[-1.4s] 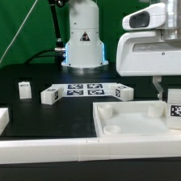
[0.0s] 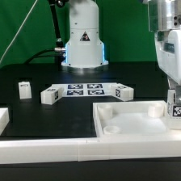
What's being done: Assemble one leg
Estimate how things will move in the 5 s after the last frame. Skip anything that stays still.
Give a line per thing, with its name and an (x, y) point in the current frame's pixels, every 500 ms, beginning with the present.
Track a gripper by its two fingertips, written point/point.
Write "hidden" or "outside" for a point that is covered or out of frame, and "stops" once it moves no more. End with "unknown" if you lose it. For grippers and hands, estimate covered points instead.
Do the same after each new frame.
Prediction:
gripper: (176, 99)/outside (171, 97)/outside (164, 98)/outside (160, 100)/outside (163, 100)/outside (170, 100)/outside (169, 99)/outside (175, 98)/outside (179, 97)/outside outside (168, 95)/outside

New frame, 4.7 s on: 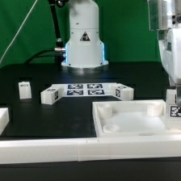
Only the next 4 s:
white table leg with marker tags: (175, 111) (175, 111) (175, 111) (175, 111) (174, 111) (173, 111) (173, 111) (174, 112) (171, 112)
gripper: (177, 95)/outside (163, 95)/outside (153, 96)/outside (156, 99)/outside (158, 100)/outside (166, 99)/outside (166, 98)/outside (171, 97)/(175, 102) (169, 97)/(168, 101)

